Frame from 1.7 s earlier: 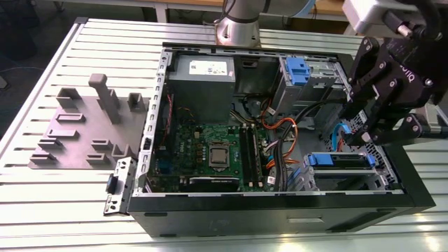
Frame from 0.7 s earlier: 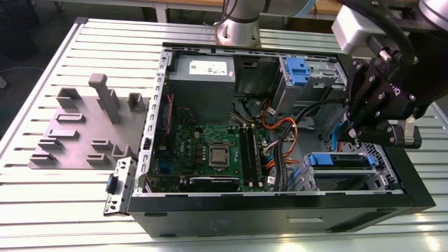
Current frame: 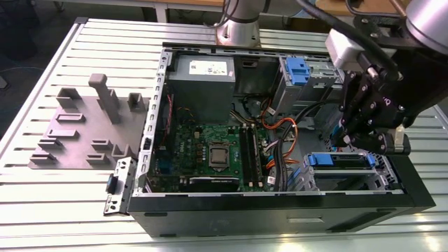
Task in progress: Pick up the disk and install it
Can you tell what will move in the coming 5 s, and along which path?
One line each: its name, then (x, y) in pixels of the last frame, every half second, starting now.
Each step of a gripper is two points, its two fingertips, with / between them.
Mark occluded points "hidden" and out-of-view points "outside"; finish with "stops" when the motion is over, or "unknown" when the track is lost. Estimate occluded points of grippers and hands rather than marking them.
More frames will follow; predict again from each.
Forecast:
gripper: (339, 142)/(339, 142) (336, 145)/(336, 145) (334, 148)/(334, 148) (333, 149)/(333, 150) (331, 152)/(331, 152) (331, 152)/(331, 153) (331, 152)/(331, 153) (331, 152)/(331, 153) (335, 152)/(335, 153) (345, 153)/(346, 153) (355, 153)/(355, 153)

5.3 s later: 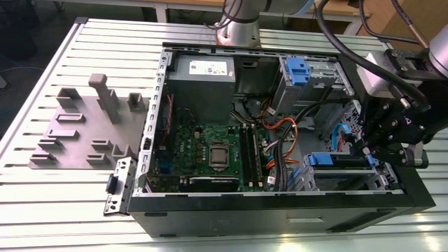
gripper: (357, 153)/(357, 153) (358, 152)/(358, 153) (360, 150)/(360, 151) (361, 150)/(362, 150) (366, 150)/(366, 150) (370, 148)/(370, 148) (371, 146)/(371, 146) (370, 143)/(370, 144) (368, 141)/(368, 141) (367, 138)/(368, 138) (368, 136)/(368, 137)

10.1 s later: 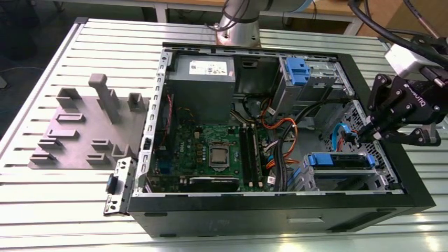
gripper: (364, 136)/(366, 140) (365, 136)/(366, 140) (367, 137)/(368, 140) (366, 141)/(368, 144) (363, 141)/(365, 144) (363, 141)/(365, 144) (363, 145)/(365, 148) (364, 148)/(366, 151) (361, 148)/(363, 151) (359, 150)/(361, 153) (358, 150)/(359, 154)

